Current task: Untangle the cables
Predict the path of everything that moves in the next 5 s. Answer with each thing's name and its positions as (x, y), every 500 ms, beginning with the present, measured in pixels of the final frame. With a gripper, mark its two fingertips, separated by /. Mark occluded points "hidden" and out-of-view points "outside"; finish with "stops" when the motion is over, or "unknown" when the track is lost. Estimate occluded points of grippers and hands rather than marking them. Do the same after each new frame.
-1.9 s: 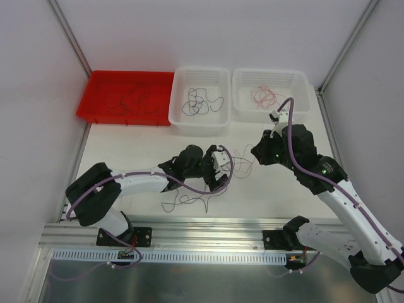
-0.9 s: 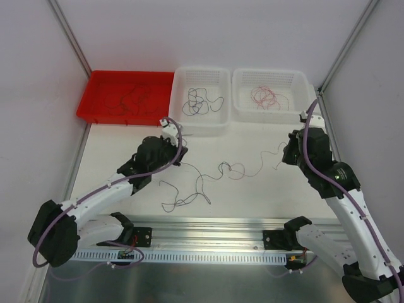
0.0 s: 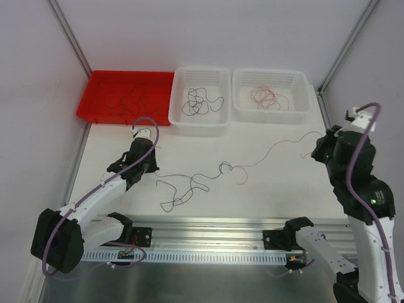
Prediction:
thin red cable: (276, 154) (295, 133) (345, 126) (283, 155) (263, 167) (258, 168) (258, 166) (258, 165) (259, 165) (257, 162) (263, 144)
robot's left gripper: (154, 163)/(155, 163) (144, 160)/(145, 160) (144, 164)/(145, 164) (141, 154)/(159, 152) (125, 151)/(149, 150) (127, 160)/(150, 160) (130, 161)/(153, 162) (131, 161)/(154, 162) stops
robot's right gripper: (321, 140)/(321, 140) (357, 110)/(357, 110) (371, 108)/(371, 108) (304, 131)/(304, 131) (275, 166)/(278, 167) (266, 176)/(281, 182) (263, 172)/(278, 182) (252, 163)/(270, 169) (245, 160)/(259, 162) (253, 161)/(253, 161) (264, 127)/(264, 127)

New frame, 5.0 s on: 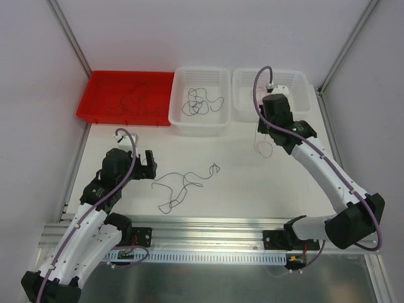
thin red cable: (263, 142) (270, 105) (271, 97) stops
thin dark cable: (177, 192) (177, 192) (177, 192) (177, 192) (177, 192) (177, 192) (178, 188) (209, 163) (226, 153) (224, 153) (221, 151)
thin dark cable: (188, 174) (188, 174) (188, 174) (188, 174) (188, 174) (188, 174) (188, 171) (217, 157) (231, 150) (228, 151) (225, 153)
robot's left gripper: (133, 162)/(156, 164) (133, 163)/(156, 164) (135, 164)/(158, 166) (137, 164)/(159, 166) (140, 166)/(162, 168) (140, 166)/(162, 168) (140, 166)/(162, 168) (140, 165)/(161, 168) (149, 165)/(169, 168) (182, 170)/(197, 179) (205, 169)/(219, 186)
robot's right gripper: (265, 122)/(265, 122) (288, 50)/(288, 50) (279, 64)/(283, 64) (261, 91)/(279, 91) (215, 159)/(227, 155) (196, 184)/(204, 179) (201, 182)/(201, 182) (227, 125)/(227, 125) (234, 132)/(234, 132) (232, 134)/(232, 134) (230, 132)/(230, 132)

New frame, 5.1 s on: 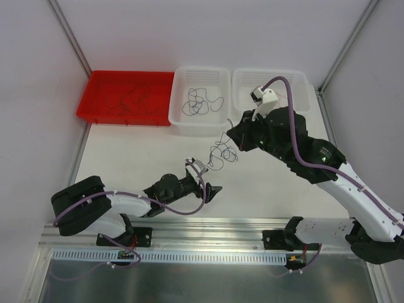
thin dark cable: (221, 150) (220, 151) (222, 150) (241, 144) (243, 146) (225, 159) (219, 176) (216, 183) (216, 183) (209, 181) (211, 169)
thin dark cable: (224, 153) (222, 156) (222, 156) (221, 156) (198, 155) (193, 154) (195, 157) (196, 158) (196, 158) (251, 141) (266, 128)
robot's left gripper: (208, 168)/(222, 186) (215, 163)/(226, 173) (221, 168)/(221, 169) (187, 163)/(187, 163) (166, 148)/(167, 148) (161, 156)/(162, 156) (167, 164)/(168, 164) (170, 167)/(171, 167) (170, 168)/(170, 168) (158, 167)/(159, 167) (154, 169)/(155, 169)
robot's right gripper: (229, 131)/(229, 131) (229, 131)/(229, 131) (235, 131)/(235, 131) (286, 124)/(286, 124) (292, 134)/(292, 134) (257, 160)/(265, 159) (222, 157)/(233, 149) (195, 164)/(203, 156) (192, 160)/(192, 159) (253, 137)/(253, 137) (281, 114)/(281, 114)

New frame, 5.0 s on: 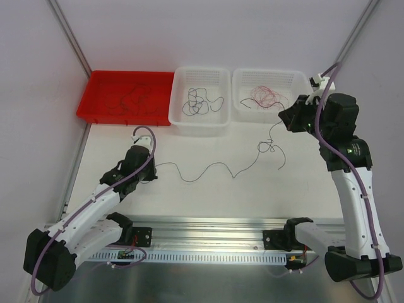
thin dark cable: (211, 168) (222, 166) (222, 170) (218, 172) (218, 172) (199, 172) (177, 177) stops
thin dark cable: (267, 127) (250, 125) (230, 132) (224, 134) (223, 134) (252, 123) (261, 121) (233, 100) (209, 92) (199, 94) (196, 101)
robot's left gripper: (155, 170)/(155, 170) (165, 162)/(181, 166) (206, 155)/(215, 171) (233, 152)/(237, 165) (237, 154)/(237, 154) (193, 161)/(193, 161) (166, 168)/(167, 168) (160, 164)/(179, 166) (143, 166)/(165, 168) (143, 166)/(165, 168) (149, 172)/(170, 172)
robot's right gripper: (281, 113)/(281, 113) (260, 117)/(260, 117) (242, 125)/(242, 125) (236, 128)/(236, 128) (238, 131)/(238, 131) (271, 122)/(271, 122) (277, 114)/(277, 114) (245, 90)/(245, 90) (217, 68)/(217, 68) (209, 99)/(227, 99) (244, 134)/(265, 130)

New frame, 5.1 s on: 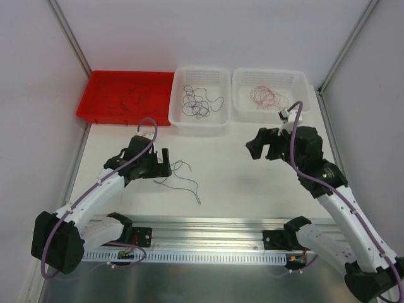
thin dark cable: (177, 178) (177, 178) (178, 178) (179, 179) (185, 151) (192, 113) (199, 76) (204, 104) stops
robot's left gripper: (150, 173)/(171, 172) (157, 189)/(177, 178) (163, 182)/(181, 169) (170, 178)/(173, 176) (175, 153)/(175, 153) (187, 71)/(188, 71) (193, 58)/(194, 58) (182, 87)/(199, 88) (153, 97)/(177, 97) (99, 150)/(126, 147) (83, 177)/(107, 169)
robot's right gripper: (248, 143)/(268, 140) (257, 172)/(277, 168) (257, 177)/(277, 173) (258, 179)/(278, 174) (259, 179)/(278, 175) (260, 178)/(280, 174) (259, 178)/(279, 175) (259, 179)/(279, 176) (274, 173)/(297, 172) (306, 173)/(334, 177) (317, 182)/(345, 188)

